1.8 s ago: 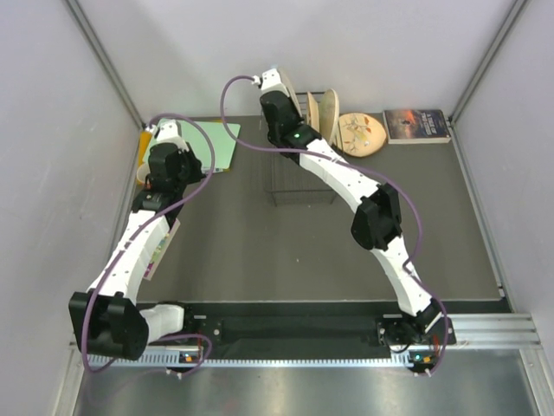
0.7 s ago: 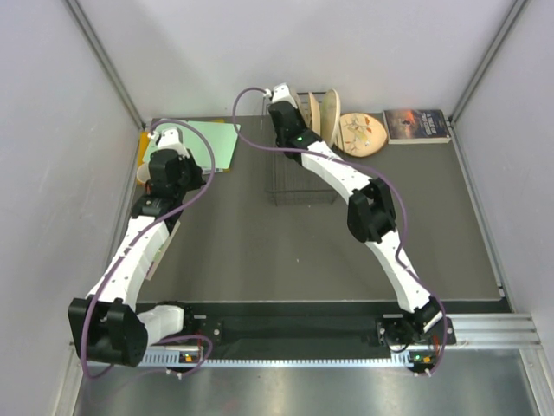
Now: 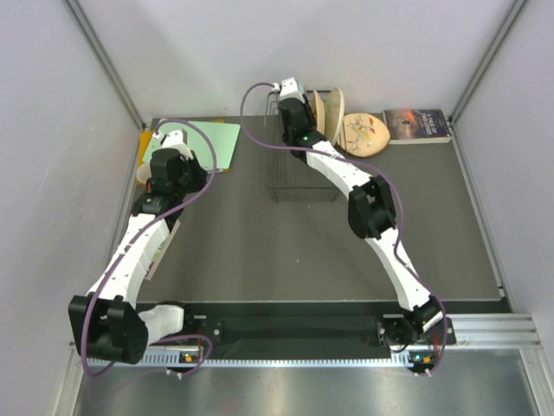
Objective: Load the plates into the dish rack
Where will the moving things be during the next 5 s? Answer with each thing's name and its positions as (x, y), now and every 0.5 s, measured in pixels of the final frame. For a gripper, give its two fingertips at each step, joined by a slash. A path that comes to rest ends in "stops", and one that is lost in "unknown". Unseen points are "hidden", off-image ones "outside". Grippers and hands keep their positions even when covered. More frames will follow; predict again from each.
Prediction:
bird-patterned beige plate: (364, 134) (364, 134) (364, 134) (364, 134) (364, 135) (362, 137) (366, 163) (374, 197) (377, 211) stops
robot's left gripper: (205, 173)/(205, 173) (203, 169)/(203, 169) (221, 167)/(221, 167) (221, 163)/(221, 163) (230, 158)/(230, 158) (236, 146)/(236, 146) (236, 142)/(236, 142) (238, 149)/(238, 149) (230, 160)/(237, 160) (285, 188)/(299, 197) (325, 221)/(333, 235)
robot's right gripper: (304, 112)/(311, 110) (306, 97)/(313, 95) (386, 47)/(419, 38) (386, 118)/(390, 116) (363, 136)/(371, 131) (358, 155)/(368, 152) (358, 183)/(366, 180) (365, 222)/(374, 220) (371, 240)/(381, 237) (398, 197)/(420, 191) (411, 184)/(423, 181)

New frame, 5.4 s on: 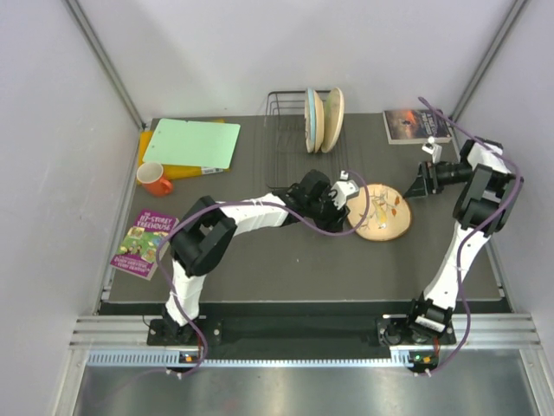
blue-rimmed plate: (311, 120) (311, 120) (311, 120) (311, 120) (311, 120) (311, 120) (311, 120) (311, 120) (315, 121) (324, 122) (327, 122)
bird-patterned beige plate: (379, 212) (379, 213) (378, 215) (378, 217) (377, 226) (387, 210) (393, 163) (352, 118) (316, 81) (314, 73) (299, 88)
black wire dish rack: (307, 145) (307, 145) (307, 145) (307, 145) (307, 145) (307, 145) (307, 145) (307, 145) (312, 146) (324, 147) (328, 147)
small tan plate: (318, 121) (318, 121) (318, 121) (318, 121) (318, 121) (318, 121) (318, 121) (318, 121) (322, 122) (332, 122) hidden
large cream plate: (332, 120) (332, 120) (332, 120) (332, 120) (332, 120) (332, 120) (332, 120) (332, 120) (337, 120) (347, 120) (350, 119)
robot's left gripper: (336, 219)/(343, 230) (342, 221)/(348, 231) (343, 225)/(349, 234) (343, 227)/(349, 237) (341, 232)/(347, 241) (330, 210)/(336, 218) (231, 97)/(231, 97) (240, 134)/(240, 134) (268, 152)/(268, 152) (286, 158)/(286, 158) (221, 151)/(247, 153)
robot's right gripper: (402, 198)/(410, 196) (389, 208)/(394, 209) (387, 210)/(389, 211) (382, 212)/(384, 214) (378, 220)/(379, 221) (392, 225)/(393, 225) (412, 153)/(415, 152) (372, 110)/(376, 108) (315, 82)/(320, 80) (331, 67)/(336, 66) (304, 97)/(309, 96)

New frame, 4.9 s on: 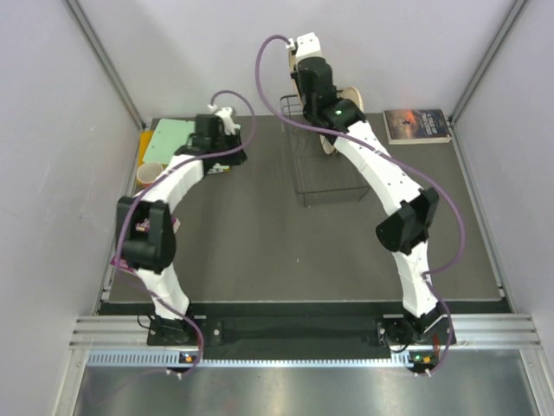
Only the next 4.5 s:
bird-patterned beige plate: (299, 83) (299, 103) (299, 106) (300, 113) (302, 120) (304, 123) (308, 124) (314, 123) (319, 123) (321, 123)
robot's left gripper: (242, 158)/(248, 158) (209, 159)/(238, 164) (209, 172)/(237, 175) (211, 172)/(238, 176) (209, 173)/(237, 176) (206, 172)/(233, 174) (206, 172)/(233, 174) (205, 173)/(233, 174) (199, 171)/(227, 173) (179, 159)/(211, 161)
robot's right gripper: (311, 83)/(316, 81) (304, 107)/(308, 105) (310, 99)/(314, 97) (314, 102)/(317, 100) (312, 114)/(316, 112) (313, 119)/(317, 117) (317, 122)/(320, 121) (315, 114)/(330, 109) (329, 64)/(349, 62) (366, 63)/(405, 60)

